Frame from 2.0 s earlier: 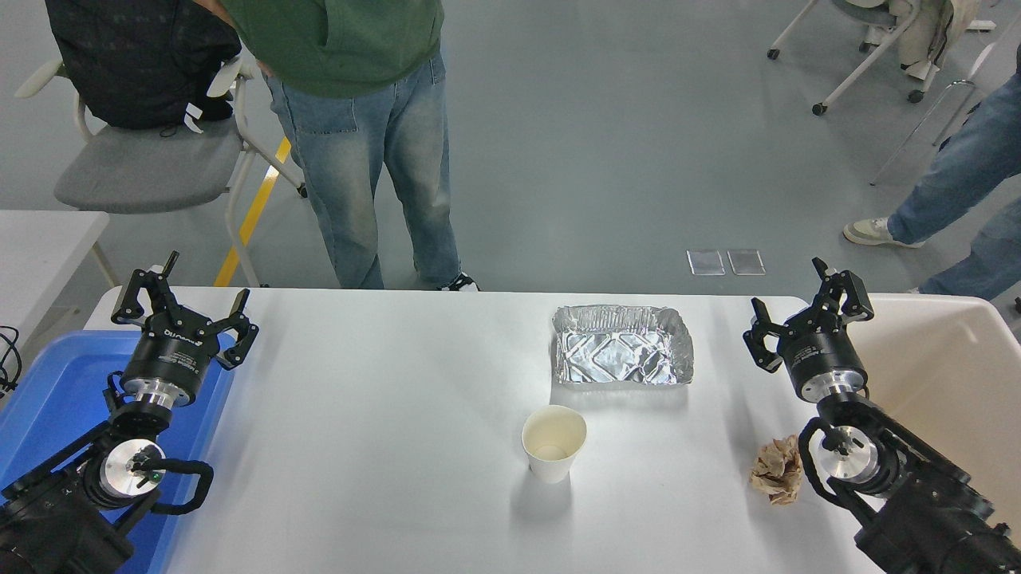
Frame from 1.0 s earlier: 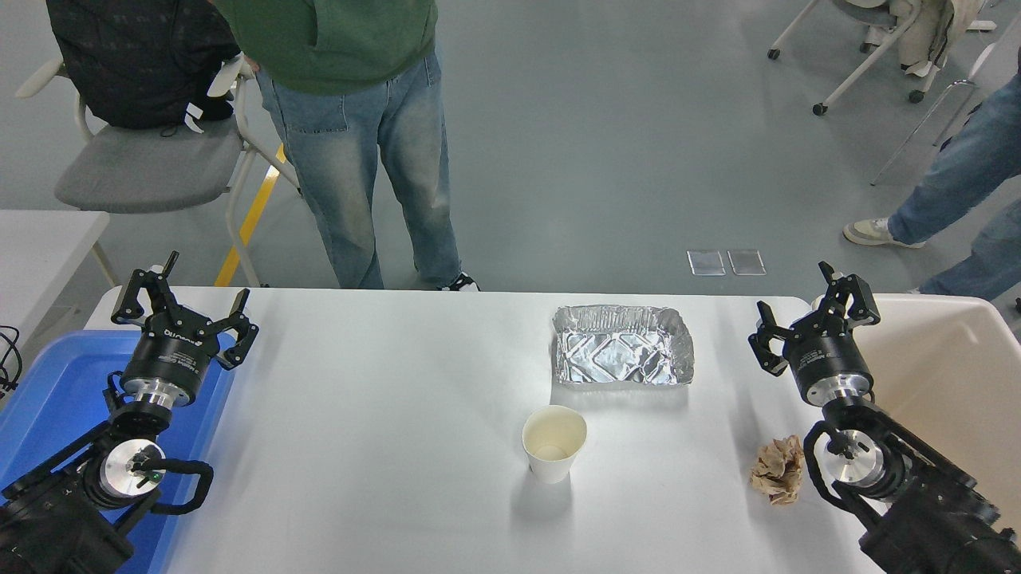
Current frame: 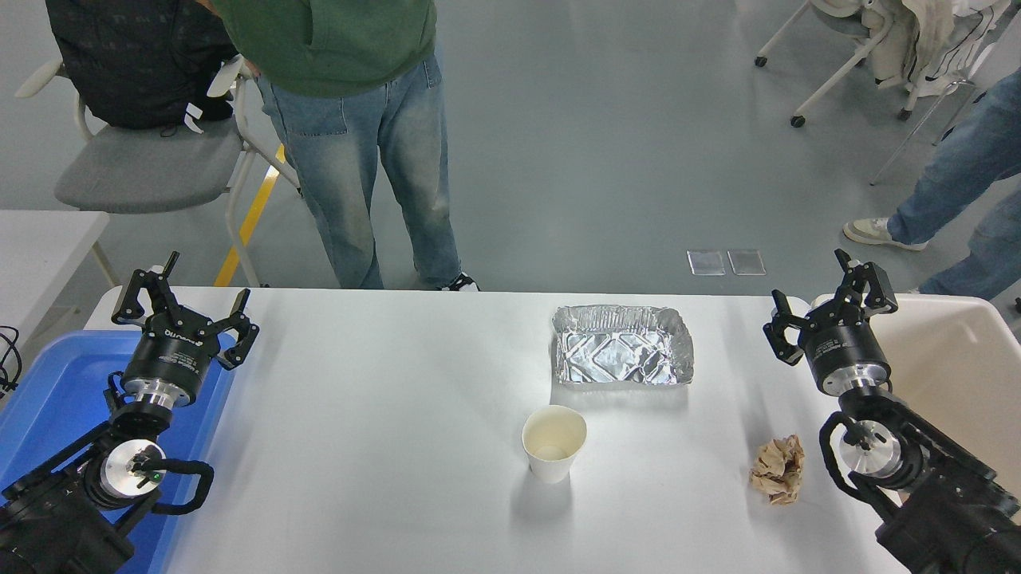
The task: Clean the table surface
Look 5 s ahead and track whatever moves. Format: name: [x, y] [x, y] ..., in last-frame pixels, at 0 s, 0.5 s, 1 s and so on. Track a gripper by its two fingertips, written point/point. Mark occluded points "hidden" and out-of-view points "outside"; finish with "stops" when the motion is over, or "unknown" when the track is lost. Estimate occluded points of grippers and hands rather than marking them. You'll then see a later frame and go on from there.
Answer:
right gripper: [775, 292]/[838, 250] [746, 299]/[798, 243] [737, 334]/[753, 264] [713, 354]/[692, 294] [694, 376]/[642, 336] [608, 385]/[554, 359] [559, 396]/[536, 389] [545, 417]/[534, 410] [543, 424]/[535, 420] [547, 429]/[541, 426] [551, 426]/[548, 422]

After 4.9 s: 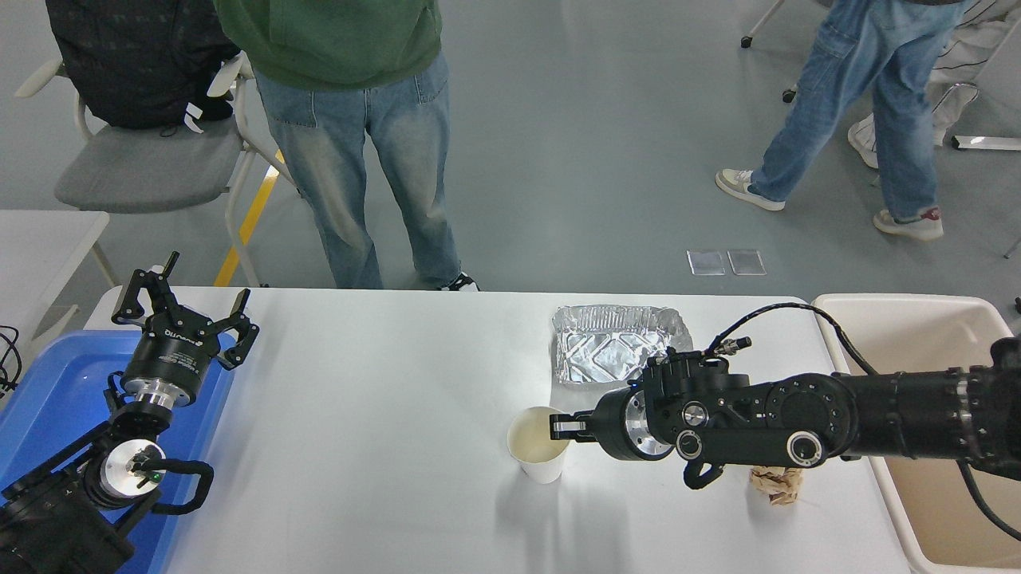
white paper cup: [539, 443] [528, 426] [551, 415] [641, 353] [760, 284] [843, 265] [975, 254] [1006, 340] [1010, 396] [997, 413] [992, 416]
right gripper: [552, 429]/[549, 424] [549, 418]/[546, 415] [575, 405]/[572, 401] [667, 351]/[678, 336] [795, 284]/[825, 266] [881, 266]/[915, 249] outside outside outside [995, 424]/[1008, 415] [996, 423]/[1010, 411]

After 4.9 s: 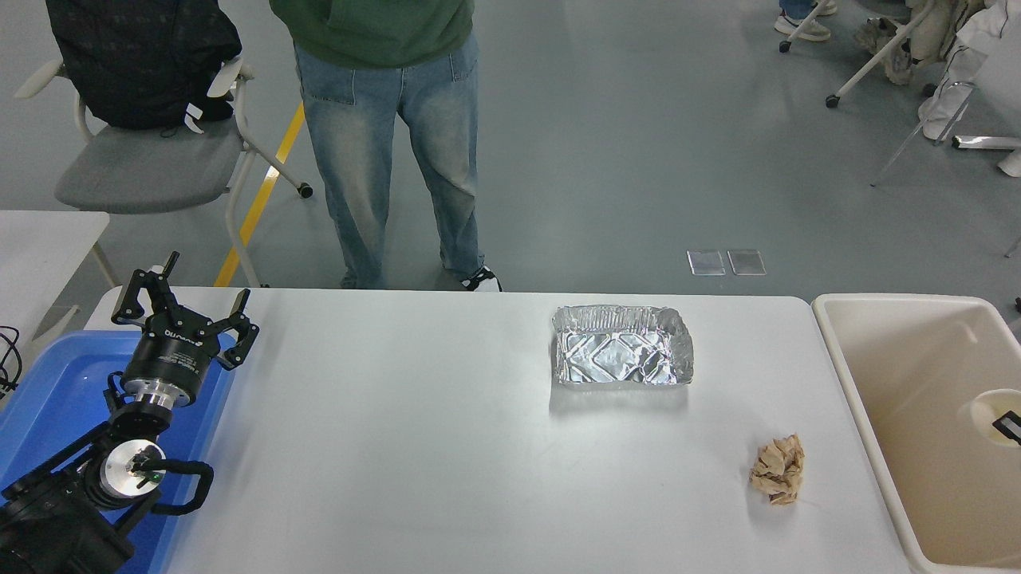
right gripper: [995, 424]/[1008, 415] [1000, 415]/[1019, 391] outside outside [964, 309]/[1019, 273] [920, 295]/[978, 249] [844, 276]/[904, 215] [778, 289]/[833, 233] [741, 321]/[752, 260] [735, 327]/[704, 287] [710, 323]/[679, 297]

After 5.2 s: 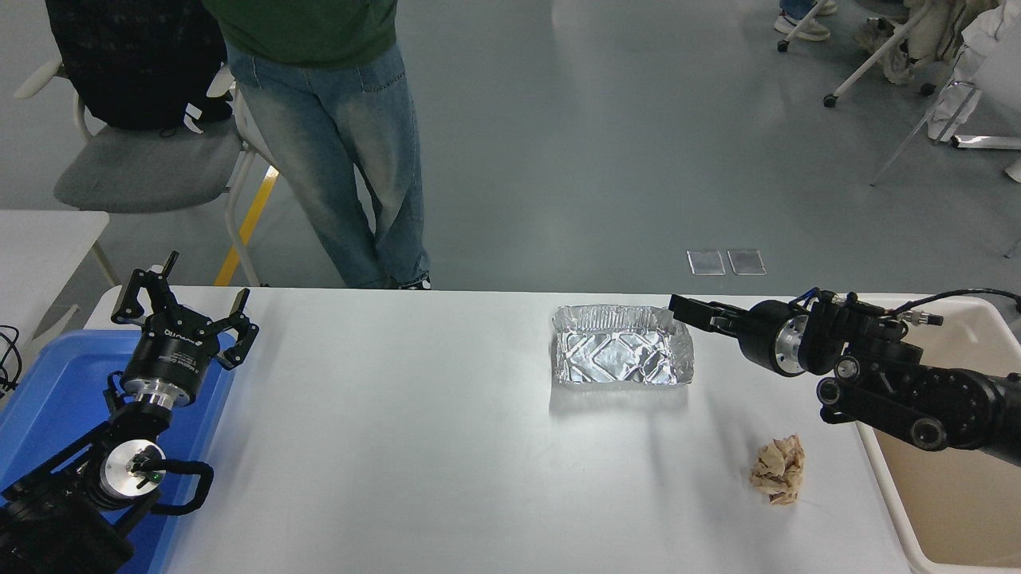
aluminum foil tray: [622, 346] [622, 346] [622, 346] [622, 346] [622, 346] [622, 346] [622, 346] [629, 347] [623, 332] [615, 312] [621, 299]
right gripper: [696, 320]/[670, 300] [670, 343]/[657, 320] [654, 349]/[645, 327] [659, 353]/[653, 333] [669, 354]/[664, 337] [670, 355]/[667, 339] [671, 363]/[669, 347] [674, 369]/[675, 356] [667, 353]/[668, 342] [663, 330]/[667, 319] [678, 309]/[687, 299]

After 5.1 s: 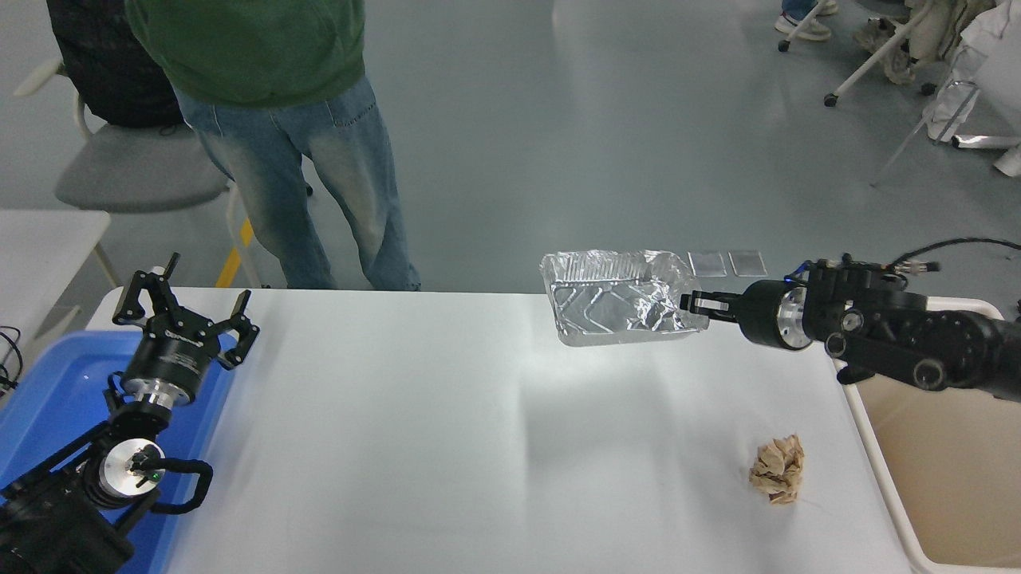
aluminum foil tray: [622, 297] [755, 278] [872, 274] [955, 294] [978, 355] [970, 392] [956, 413] [948, 436] hidden hidden hidden
right gripper: [681, 305]/[691, 295] [817, 295]/[833, 290] [935, 297]/[955, 296] outside outside outside [1002, 454]/[1013, 444] [1005, 454]/[1016, 443] [1009, 445]/[1019, 421] [1016, 432]/[1019, 399] outside

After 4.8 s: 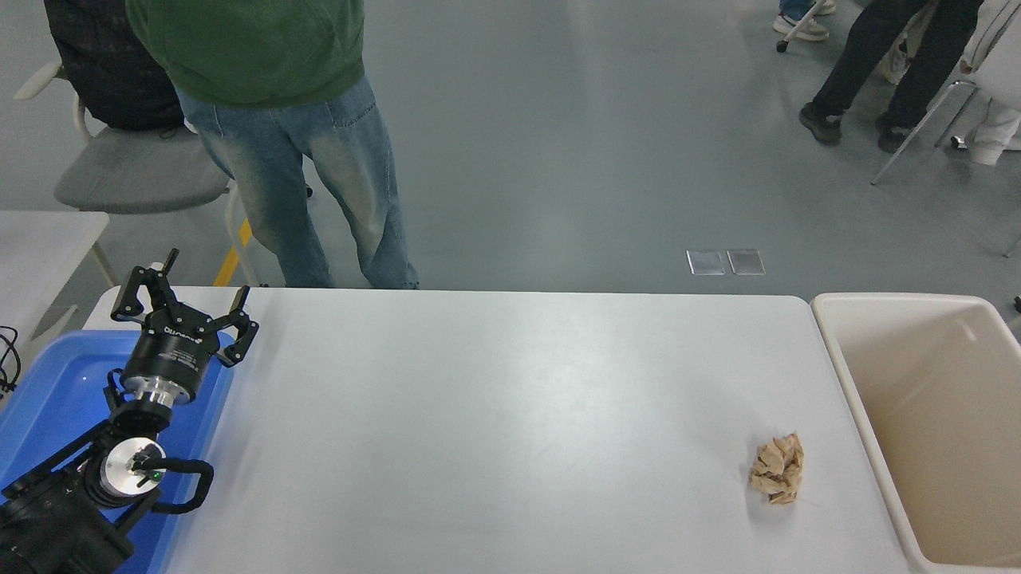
right gripper: outside outside [928, 346]/[995, 289] [870, 335]/[935, 280] [828, 322]/[887, 267] [819, 315]/[876, 260] [804, 335]/[831, 275] [786, 386]/[770, 338] [779, 433]/[753, 411] [783, 453]/[770, 442] [758, 443]/[747, 434]

